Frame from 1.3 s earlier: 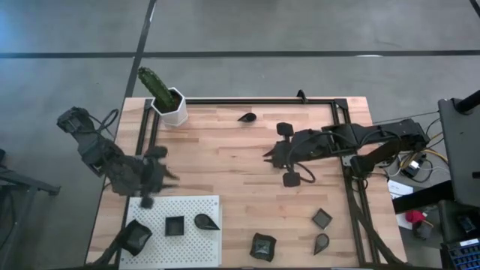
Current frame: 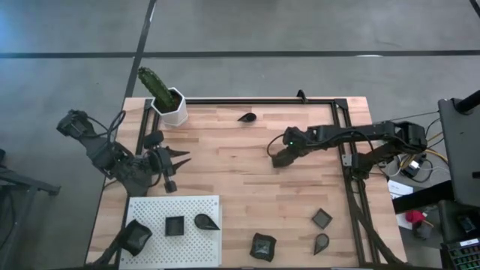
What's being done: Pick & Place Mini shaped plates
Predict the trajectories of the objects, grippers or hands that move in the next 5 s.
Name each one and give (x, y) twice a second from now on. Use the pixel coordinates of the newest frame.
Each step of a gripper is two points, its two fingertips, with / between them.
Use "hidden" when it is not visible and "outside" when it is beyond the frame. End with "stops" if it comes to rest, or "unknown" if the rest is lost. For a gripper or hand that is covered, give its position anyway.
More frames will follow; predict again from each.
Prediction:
small black square plate: (280, 160) (280, 160) (280, 160) (280, 160) (279, 160) (280, 160) (281, 159) (276, 158) (269, 156) (260, 155) (245, 157)
robot's right gripper: (288, 153)/(290, 152) (285, 156)/(286, 155) (284, 158)/(285, 157) (284, 158)/(286, 157) (285, 159)/(286, 158) (282, 157)/(283, 157) (282, 158)/(283, 158) (279, 154)/(279, 154) (275, 150)/(275, 150) (262, 152)/(262, 152) (245, 152)/(245, 152)

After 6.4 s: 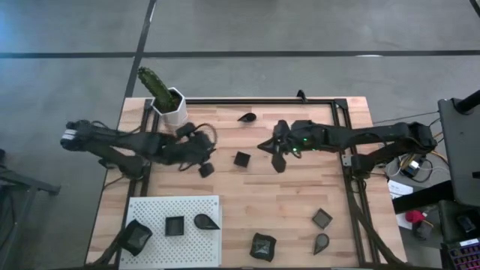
small black square plate: (241, 159) (241, 159) (241, 159) (241, 159) (241, 159) (241, 159) (241, 160) (229, 159) (213, 157) (195, 183) (177, 209)
robot's left gripper: (213, 144)/(215, 148) (228, 144)/(230, 147) (232, 149)/(235, 152) (235, 153)/(238, 155) (235, 154)/(237, 156) (235, 156)/(238, 158) (236, 157)/(237, 157) (233, 154)/(233, 154) (211, 151)/(211, 151) (188, 173)/(188, 173) (173, 204)/(173, 204)
robot's right gripper: (257, 147)/(257, 147) (268, 146)/(268, 146) (270, 146)/(270, 146) (270, 146)/(270, 146) (270, 146)/(270, 146) (270, 146)/(270, 146) (269, 145)/(269, 145) (269, 145)/(269, 145) (268, 143)/(268, 143) (267, 138)/(267, 138) (267, 133)/(267, 133)

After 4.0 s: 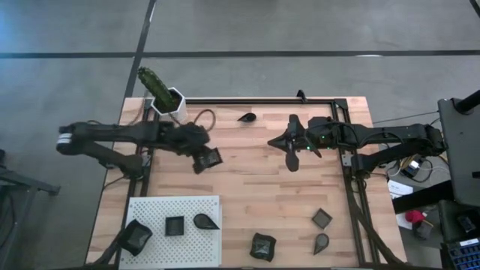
small black square plate: (213, 157) (195, 183) (177, 209) (174, 219) (173, 225) stops
robot's left gripper: (211, 151)/(211, 151) (188, 173)/(188, 173) (173, 204)/(173, 204) (175, 211)/(175, 211) (174, 217)/(174, 217) (175, 218)/(175, 219) (174, 217)/(174, 221) (174, 216)/(173, 220) (191, 190)/(191, 194) (195, 163)/(197, 167) (197, 164)/(198, 168)
robot's right gripper: (268, 143)/(268, 143) (267, 138)/(267, 138) (267, 133)/(267, 133) (267, 133)/(267, 133) (267, 133)/(267, 133) (267, 133)/(267, 133) (266, 133)/(267, 133) (267, 134)/(267, 133) (268, 143)/(268, 143) (287, 170)/(287, 170) (288, 188)/(288, 188)

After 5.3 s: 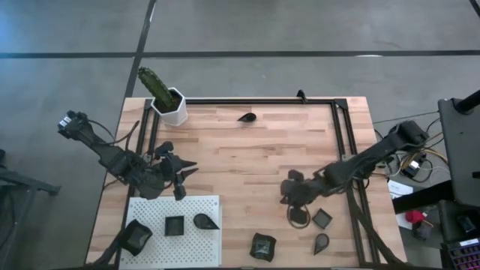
black wavy-edged square plate: (263, 247) (263, 247) (263, 247) (263, 247) (263, 247) (263, 245) (263, 243) (258, 220) (247, 181) (237, 149) (224, 143)
robot's left gripper: (197, 164)/(198, 168) (197, 164)/(198, 168) (197, 164)/(198, 168) (197, 164)/(198, 168) (197, 164)/(198, 168) (197, 164)/(198, 168) (197, 164)/(198, 168) (197, 164)/(198, 168) (197, 163)/(199, 168) (197, 149)/(200, 154) (205, 137)/(208, 140)
robot's right gripper: (281, 203)/(281, 202) (271, 226)/(271, 226) (265, 233)/(264, 231) (267, 237)/(265, 232) (267, 237)/(265, 232) (266, 238)/(264, 233) (267, 235)/(266, 233) (262, 227)/(262, 227) (257, 177)/(257, 177) (244, 139)/(244, 139) (231, 134)/(231, 134)

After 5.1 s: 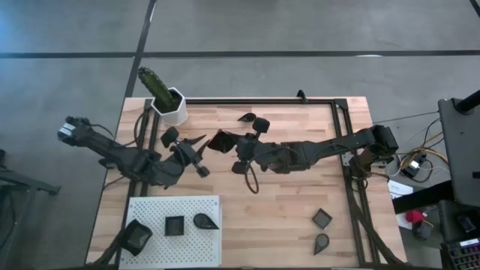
black wavy-edged square plate: (222, 142) (223, 142) (222, 140) (222, 139) (222, 138) (221, 139) (217, 140) (196, 168) (153, 205) (141, 221) (138, 230)
robot's left gripper: (206, 136)/(209, 139) (209, 138)/(212, 142) (207, 134)/(210, 138) (211, 139)/(214, 143) (213, 134)/(216, 137) (214, 135)/(214, 135) (211, 133)/(211, 133) (193, 154)/(193, 154) (154, 199)/(154, 199) (138, 217)/(138, 217) (139, 226)/(139, 226)
robot's right gripper: (231, 134)/(231, 134) (231, 134)/(231, 134) (232, 133)/(232, 133) (232, 131)/(232, 131) (232, 131)/(232, 131) (231, 131)/(232, 130) (228, 147)/(231, 138) (230, 160)/(234, 148) (232, 160)/(236, 148) (231, 167)/(234, 155) (231, 166)/(234, 154)

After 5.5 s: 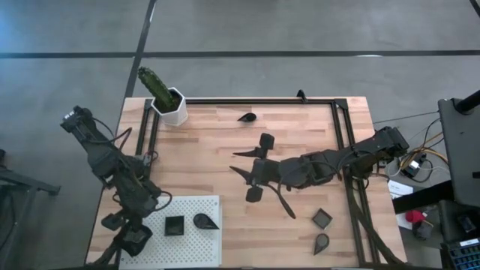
robot's left gripper: (139, 226)/(139, 226) (140, 223)/(137, 227) (142, 213)/(139, 216) (167, 184)/(165, 189) (177, 150)/(179, 155) (182, 148)/(184, 153) (181, 146)/(183, 150) (179, 142)/(182, 146) stops
robot's right gripper: (231, 165)/(234, 154) (231, 165)/(234, 154) (231, 166)/(234, 154) (236, 162)/(240, 151) (267, 176)/(272, 169) (286, 192)/(291, 186) (306, 208)/(313, 205) (309, 218)/(316, 218) (312, 224)/(318, 223) (315, 226)/(321, 224) (317, 222)/(318, 222)

